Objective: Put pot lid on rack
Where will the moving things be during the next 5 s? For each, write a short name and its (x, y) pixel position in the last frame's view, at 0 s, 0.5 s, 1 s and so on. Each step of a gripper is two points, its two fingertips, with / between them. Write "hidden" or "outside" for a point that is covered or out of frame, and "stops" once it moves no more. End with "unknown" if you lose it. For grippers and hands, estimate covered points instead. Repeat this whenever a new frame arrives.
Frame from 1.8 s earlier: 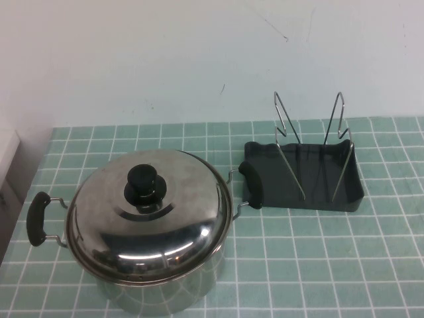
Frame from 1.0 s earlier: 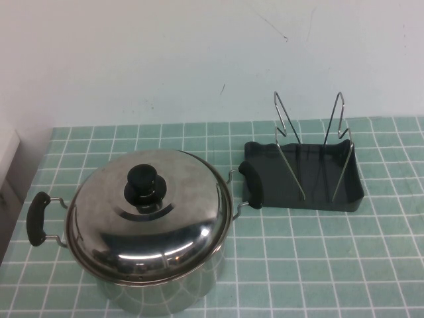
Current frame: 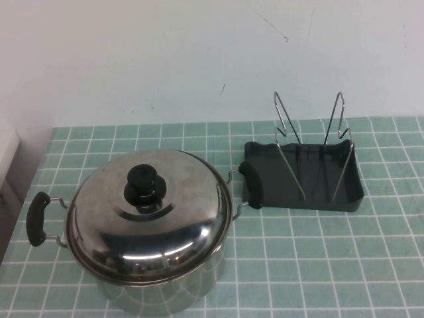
steel pot lid with black knob: (149, 216) (149, 216) (149, 216) (154, 205) (161, 188) (211, 145) (335, 123) (403, 151) (412, 143) (408, 105) (395, 77)
left gripper: outside outside (111, 144)/(150, 170) (120, 141)/(152, 163) (133, 135)/(156, 151) (174, 91)/(192, 109) (293, 28)/(317, 58) (390, 60)/(405, 110) (344, 101)/(350, 148) (223, 118)/(230, 142) (124, 139)/(130, 146)

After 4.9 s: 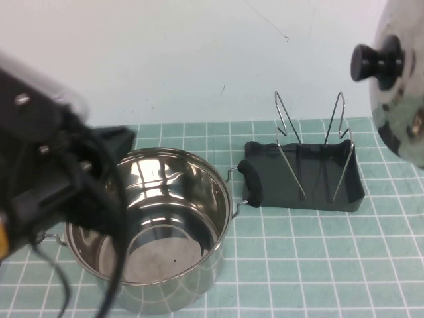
steel pot lid with black knob: (405, 74) (351, 87) (309, 102) (312, 122) stops
left gripper: (127, 131)/(134, 138) (109, 169)/(117, 177) (94, 200)/(103, 208) (94, 200)/(103, 208) (95, 200)/(104, 208) outside outside (38, 279)/(49, 291) (44, 284)/(54, 295) outside outside
right gripper: outside outside (289, 103)/(294, 95) (290, 105)/(296, 98) (328, 75)/(331, 68) (362, 128)/(364, 121) outside outside outside outside outside

